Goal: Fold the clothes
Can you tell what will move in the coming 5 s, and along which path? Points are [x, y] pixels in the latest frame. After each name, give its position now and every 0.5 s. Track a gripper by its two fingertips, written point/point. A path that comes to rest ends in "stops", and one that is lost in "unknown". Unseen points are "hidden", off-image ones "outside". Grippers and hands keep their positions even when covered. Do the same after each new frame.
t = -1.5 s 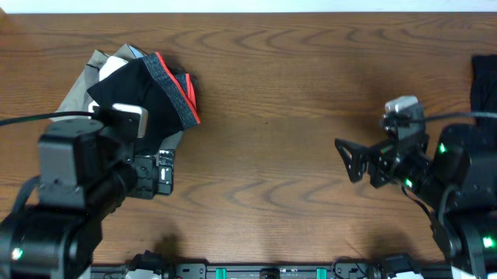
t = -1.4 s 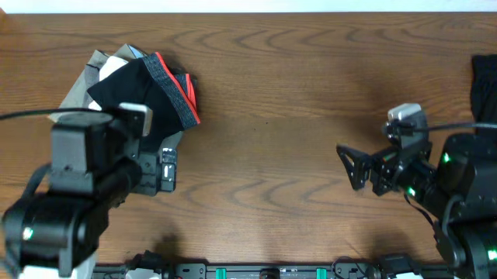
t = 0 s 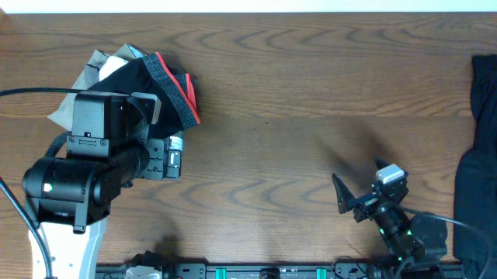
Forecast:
robot's left gripper: [132, 141]/[179, 148] [132, 141]/[179, 148] [132, 141]/[179, 148] [132, 141]/[179, 148] [122, 130]/[173, 139] [132, 150]/[177, 155] [126, 150]/[174, 155] [138, 150]/[181, 155] [143, 155]/[184, 159] stops

